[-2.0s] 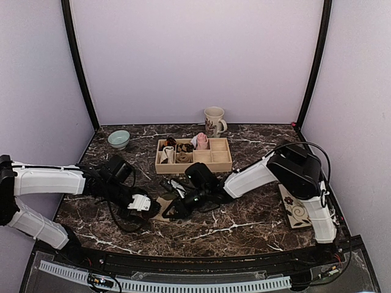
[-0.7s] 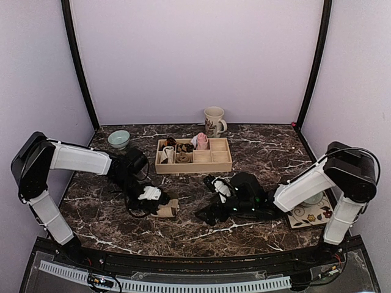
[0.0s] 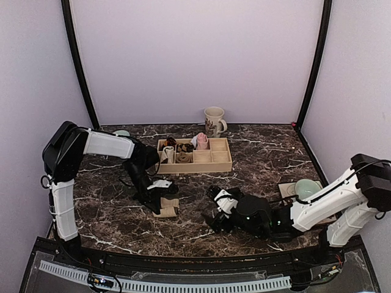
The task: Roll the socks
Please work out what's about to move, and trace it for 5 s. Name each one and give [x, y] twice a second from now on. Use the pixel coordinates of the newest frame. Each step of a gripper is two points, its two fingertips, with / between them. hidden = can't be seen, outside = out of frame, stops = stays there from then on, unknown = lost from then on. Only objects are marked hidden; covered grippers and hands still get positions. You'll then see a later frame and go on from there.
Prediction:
robot's left gripper: [159, 212]/[158, 214] [159, 216]/[158, 217] [156, 219]/[156, 220] [156, 218]/[153, 222] [132, 191]/[132, 202] [151, 206]/[146, 219] [162, 207]/[157, 218] [163, 211]/[162, 213] [163, 210]/[162, 212] [163, 211]/[162, 212] [163, 214]/[162, 216]
robot's right gripper: [202, 213]/[221, 192] [169, 222]/[172, 205] [164, 224]/[166, 210] [164, 219]/[164, 217] [168, 218]/[168, 217] [169, 217]/[169, 215] [169, 216]/[170, 215] [176, 215]/[185, 203] [204, 192]/[224, 176] [224, 179]/[247, 170] [184, 222]/[193, 202]

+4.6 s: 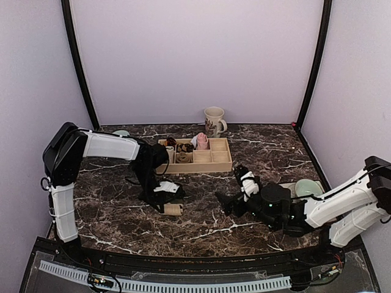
beige sock bundle with green and red patches: [170, 209] [169, 210] [169, 210] [167, 212] [164, 213] [164, 214] [163, 214] [164, 213] [166, 212] [168, 209] [170, 192]
robot's left gripper: [163, 211]/[162, 213] [163, 216]/[162, 217] [162, 219]/[161, 220] [163, 219]/[160, 221] [155, 213]/[151, 219] [128, 162]/[130, 177] [145, 188]/[136, 216] [162, 203]/[154, 222] [164, 207]/[160, 218] [165, 205]/[165, 207] [162, 193]/[161, 196]
robot's right gripper: [216, 192]/[238, 177] [179, 229]/[185, 209] [170, 221]/[172, 206] [169, 221]/[171, 212] [166, 219]/[167, 215] [167, 221]/[168, 218] [166, 217]/[168, 214] [166, 215]/[167, 213] [167, 214]/[168, 213] [172, 214]/[179, 207] [185, 194]/[197, 180]

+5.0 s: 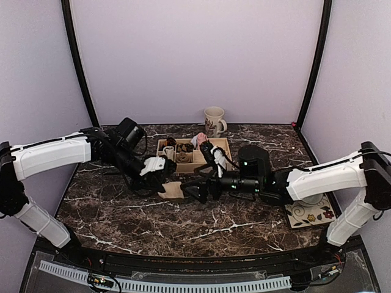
beige sock bundle with green and red patches: [170, 190] [166, 184] [162, 177] [162, 174] [157, 165] [153, 156] [153, 153] [153, 152] [168, 147] [188, 140] [202, 135]
robot's left gripper: [165, 187]/[164, 190] [162, 177]/[160, 179] [157, 170]/[155, 172] [158, 170]/[156, 172] [156, 168]/[154, 170] [148, 155]/[144, 156] [150, 154]/[146, 154] [149, 153]/[145, 154] [146, 150]/[141, 151] [161, 140]/[134, 139] [123, 117]/[114, 103]
robot's right gripper: [181, 187]/[194, 172] [170, 180]/[186, 158] [186, 176]/[206, 161] [181, 163]/[198, 154] [150, 167]/[171, 146] [147, 166]/[158, 141] [151, 159]/[159, 137] [147, 163]/[154, 142] [142, 148]/[143, 139] [155, 141]/[157, 136] [203, 132]/[206, 130]

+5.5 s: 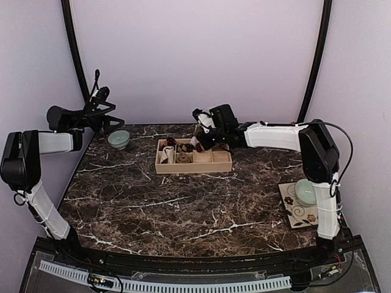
beige sock bundle with green and red patches: [202, 139] [205, 154] stops
robot's left gripper: [124, 122]/[114, 107] [133, 123]/[123, 106] [130, 124]/[119, 108] [129, 123]/[118, 107] [125, 120]/[115, 104] [123, 117]/[113, 102] [118, 115]/[108, 100] [115, 99]/[104, 89] [96, 22]/[82, 38] [111, 57]/[98, 60] [53, 20]/[74, 57]
robot's right gripper: [198, 138]/[201, 136] [203, 157]/[206, 156] [200, 156]/[202, 154] [199, 159]/[202, 157] [194, 163]/[206, 154] [198, 150]/[210, 142] [201, 153]/[211, 147] [197, 155]/[214, 145] [196, 129]/[213, 123] [258, 136]/[281, 136] [256, 138]/[279, 137]

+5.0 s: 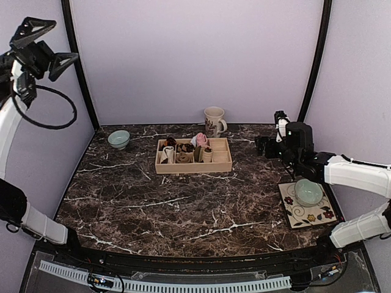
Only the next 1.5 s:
robot's left gripper: [58, 24]/[80, 56] [85, 61]/[104, 83] [87, 149]/[108, 154] [88, 160]/[109, 161]
robot's right gripper: [256, 138]/[279, 137] [261, 141]/[285, 140] [281, 150]/[305, 152] [303, 154]/[325, 159]

